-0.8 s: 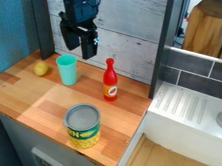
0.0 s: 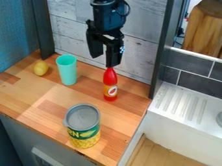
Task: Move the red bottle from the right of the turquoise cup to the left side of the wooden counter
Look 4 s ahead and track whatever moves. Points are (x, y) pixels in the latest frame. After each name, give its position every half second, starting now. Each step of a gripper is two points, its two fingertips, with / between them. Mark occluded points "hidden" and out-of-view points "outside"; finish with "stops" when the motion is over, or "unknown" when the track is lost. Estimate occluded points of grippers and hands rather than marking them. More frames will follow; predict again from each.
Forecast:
red bottle: (110, 82) (110, 82) (110, 82) (110, 81) (103, 71) (42, 67) (5, 72) (3, 81) (2, 81)
black robot gripper: (97, 56)/(113, 66) (100, 60)/(115, 69) (103, 63)/(117, 72) (106, 65)/(114, 70) (98, 55)/(106, 58) (37, 50)/(42, 54) (0, 56)/(3, 59) (0, 61)/(1, 66) (0, 49)/(2, 56)

